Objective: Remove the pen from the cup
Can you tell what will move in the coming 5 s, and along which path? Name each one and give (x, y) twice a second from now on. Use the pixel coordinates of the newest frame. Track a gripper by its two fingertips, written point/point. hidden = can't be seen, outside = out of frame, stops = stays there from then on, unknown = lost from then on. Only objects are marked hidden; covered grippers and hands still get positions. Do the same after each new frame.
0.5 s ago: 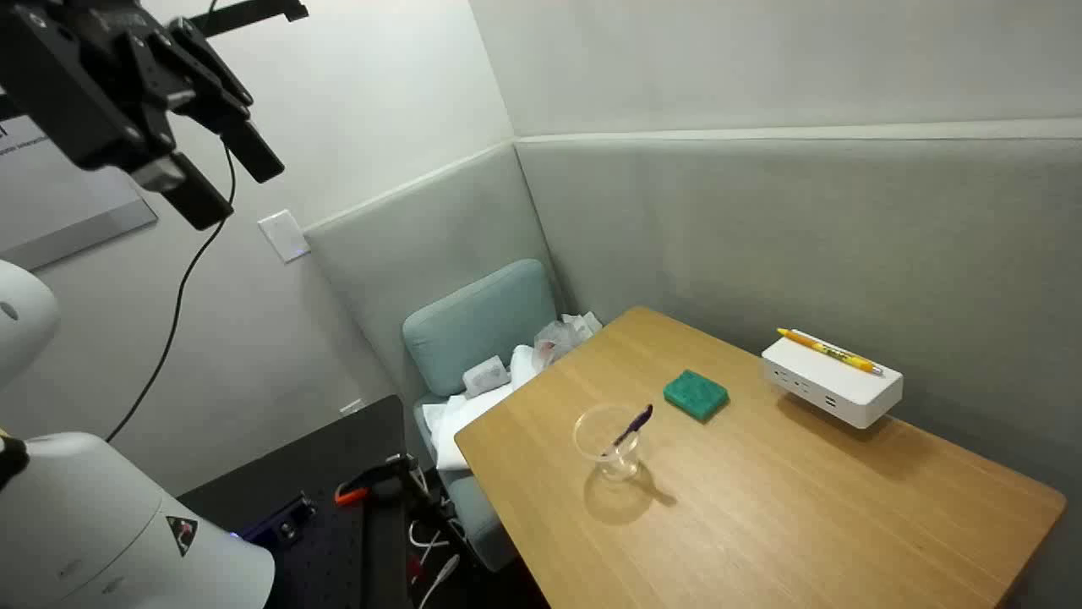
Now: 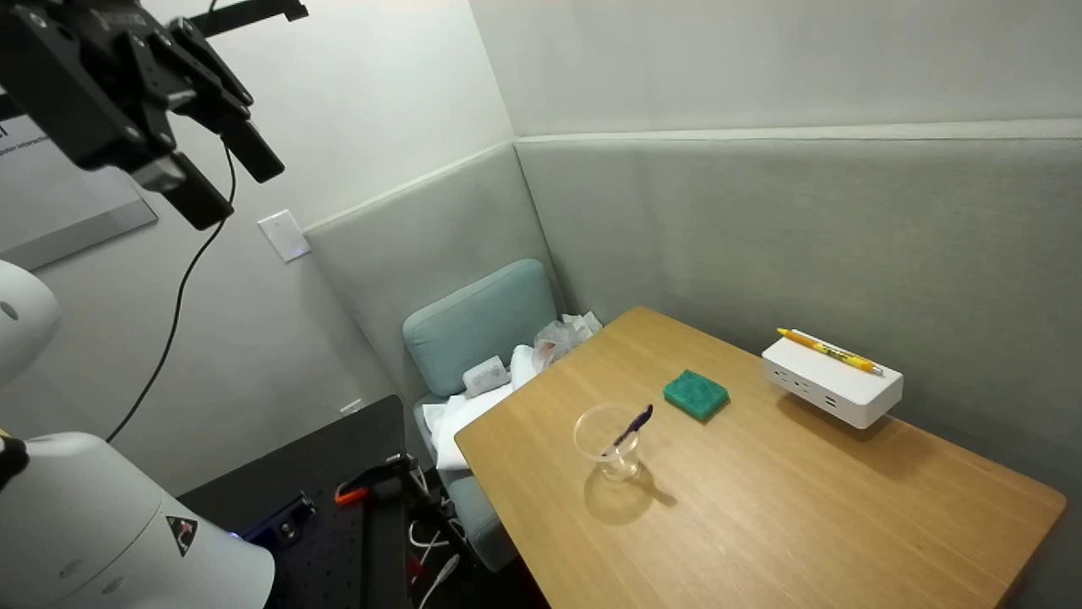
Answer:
gripper: (228, 214)/(274, 174) (313, 198)/(338, 163) (486, 250)/(470, 212) (560, 308)/(533, 265) (564, 312)/(536, 268) (572, 353)/(549, 308) (597, 387)/(577, 341) (623, 409)/(603, 362) (638, 414)/(619, 368) (641, 428)/(625, 382) (647, 441)/(632, 395)

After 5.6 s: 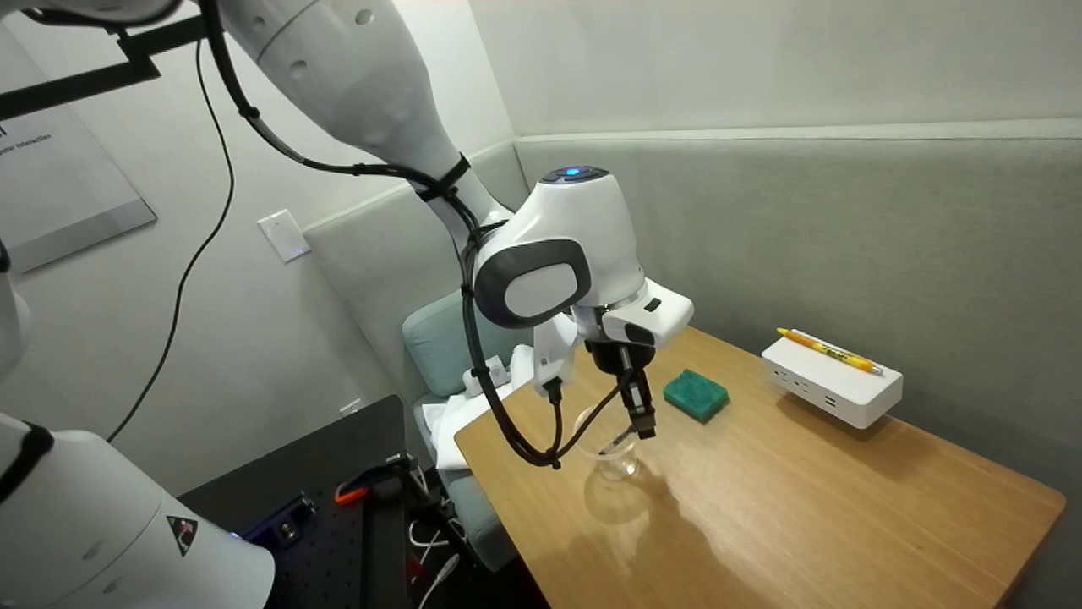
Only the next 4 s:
purple pen: (629, 431) (631, 435) (631, 420) (648, 408) (650, 407) (670, 435) (711, 484) (751, 533) (795, 597)
gripper: (649, 435)/(644, 419) (653, 426)/(650, 418) (653, 404)/(651, 397) (668, 386)/(665, 378) (674, 394)/(668, 385) (678, 403)/(672, 394) (757, 470)/(749, 458) (781, 527)/(772, 515) (807, 565)/(777, 524)

